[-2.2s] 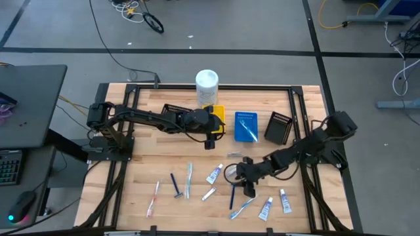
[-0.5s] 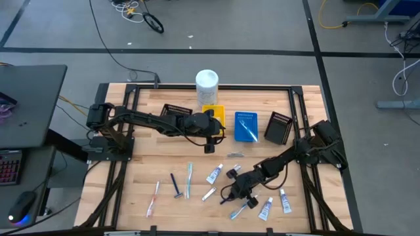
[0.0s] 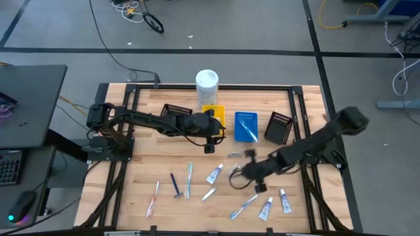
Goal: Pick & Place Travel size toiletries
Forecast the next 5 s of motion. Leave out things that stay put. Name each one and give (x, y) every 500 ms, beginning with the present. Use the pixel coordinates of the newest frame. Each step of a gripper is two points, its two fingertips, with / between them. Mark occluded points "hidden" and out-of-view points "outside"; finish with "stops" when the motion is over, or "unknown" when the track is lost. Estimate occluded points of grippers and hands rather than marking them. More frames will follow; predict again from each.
robot's left gripper: (225, 129)/(225, 137) (225, 129)/(225, 137) (226, 129)/(226, 137) (226, 129)/(226, 137) (226, 129)/(226, 137) (222, 131)/(223, 138) (214, 142)/(216, 149) (219, 160)/(221, 167) (217, 164)/(220, 171) stops
robot's right gripper: (242, 174)/(242, 173) (280, 129)/(282, 129) (280, 127)/(281, 127) (274, 125)/(276, 125) (268, 123)/(273, 121) (245, 117)/(248, 112) (243, 122)/(245, 117) (242, 123)/(244, 118) (238, 140)/(239, 136) (235, 155)/(236, 150) (234, 153)/(236, 148)

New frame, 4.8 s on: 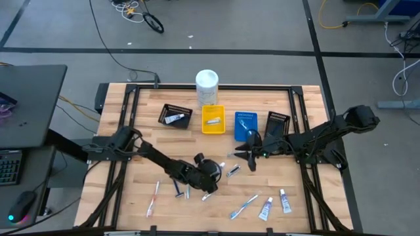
small toothpaste tube: (215, 172) hidden hidden hidden hidden hidden hidden (177, 121) stops
robot's left gripper: (215, 166)/(219, 172) (216, 166)/(217, 168) (200, 138)/(201, 139) (180, 115)/(181, 116) (177, 112)/(179, 114) (177, 111)/(180, 116) (183, 115)/(187, 120) (198, 148)/(200, 154) (202, 165)/(204, 170) (204, 161)/(206, 166) (204, 160)/(206, 166)
robot's right gripper: (234, 154)/(235, 149) (234, 153)/(236, 148) (234, 153)/(236, 148) (234, 153)/(236, 148) (234, 153)/(236, 148) (234, 153)/(236, 148) (235, 157)/(236, 152) (237, 166)/(237, 161) (235, 161)/(235, 153) (234, 161)/(234, 152) (231, 157)/(234, 149)

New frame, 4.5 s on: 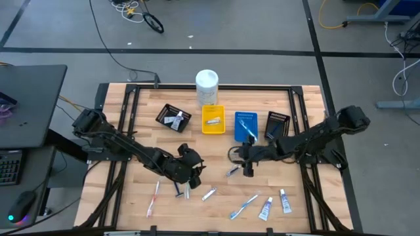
silver nail clipper: (236, 155) hidden hidden hidden hidden hidden hidden (213, 128) stops
robot's left gripper: (204, 161)/(206, 166) (204, 160)/(206, 166) (204, 160)/(206, 165) (204, 160)/(206, 165) (204, 160)/(206, 165) (205, 159)/(207, 164) (205, 159)/(207, 165) (206, 156)/(207, 162) (208, 143)/(210, 149) (209, 134)/(210, 139) (208, 133)/(210, 138)
robot's right gripper: (234, 161)/(234, 152) (231, 157)/(234, 149) (235, 157)/(236, 153) (218, 158)/(219, 156) (213, 126)/(213, 124) (214, 125)/(214, 123) (212, 126)/(214, 122) (212, 132)/(213, 126) (238, 162)/(237, 156) (243, 196)/(241, 190) (248, 205)/(246, 199)

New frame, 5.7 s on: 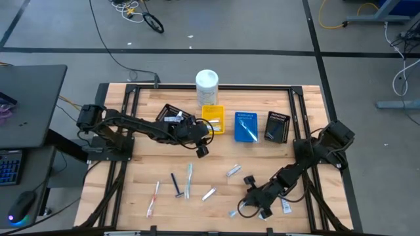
wrapped blue and white toothbrush: (243, 206) (246, 168) (249, 131) (250, 128) stops
dark blue razor: (176, 186) (176, 186) (176, 186) (176, 186) (176, 186) (176, 186) (176, 186) (176, 186) (176, 186) (182, 185) (188, 184)
robot's left gripper: (209, 133)/(211, 138) (209, 133)/(211, 138) (214, 131)/(215, 136) (214, 126)/(216, 131) (214, 127)/(216, 132) (214, 127)/(216, 132) (208, 140)/(209, 145) (186, 162)/(185, 167) (175, 173)/(172, 178) (176, 176)/(173, 181) (183, 176)/(182, 179)
robot's right gripper: (246, 204)/(244, 200) (241, 184)/(241, 183) (254, 135)/(255, 134) (252, 130)/(253, 129) (247, 125)/(249, 124) (240, 129)/(241, 126) (233, 148)/(232, 145) (225, 158)/(224, 152) (221, 164)/(219, 157) stops

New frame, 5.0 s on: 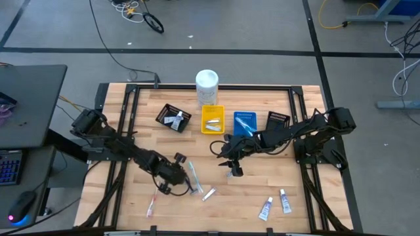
dark blue razor: (188, 184) (188, 184) (188, 184) (189, 183) (203, 164) (228, 139) (233, 127) stops
wrapped teal toothbrush: (196, 178) (196, 178) (196, 178) (198, 175) (203, 169) stops
robot's left gripper: (183, 176)/(182, 179) (187, 176)/(183, 184) (185, 178)/(182, 183) (186, 179)/(185, 181) (198, 163)/(197, 164) (230, 138)/(230, 140) (234, 128)/(234, 130) stops
robot's right gripper: (219, 165)/(218, 158) (219, 165)/(218, 158) (219, 165)/(218, 158) (219, 165)/(218, 158) (223, 162)/(222, 154) (253, 142)/(253, 134) (243, 138)/(244, 130) (239, 134)/(239, 126) (236, 132)/(237, 125) (238, 132)/(238, 125) (230, 132)/(231, 125)

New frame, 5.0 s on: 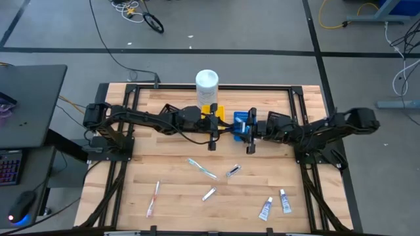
dark blue razor: (233, 127) (233, 127) (233, 127) (233, 127) (232, 126) (238, 125) (251, 123) hidden hidden hidden hidden
robot's right gripper: (230, 132)/(231, 125) (230, 130)/(230, 125) (231, 130)/(232, 125) (232, 130)/(232, 124) (233, 129)/(233, 124) (233, 128)/(233, 126) (237, 119)/(238, 117) (269, 130)/(270, 129) (274, 129)/(276, 128) (275, 118)/(278, 117) (277, 119)/(280, 118)

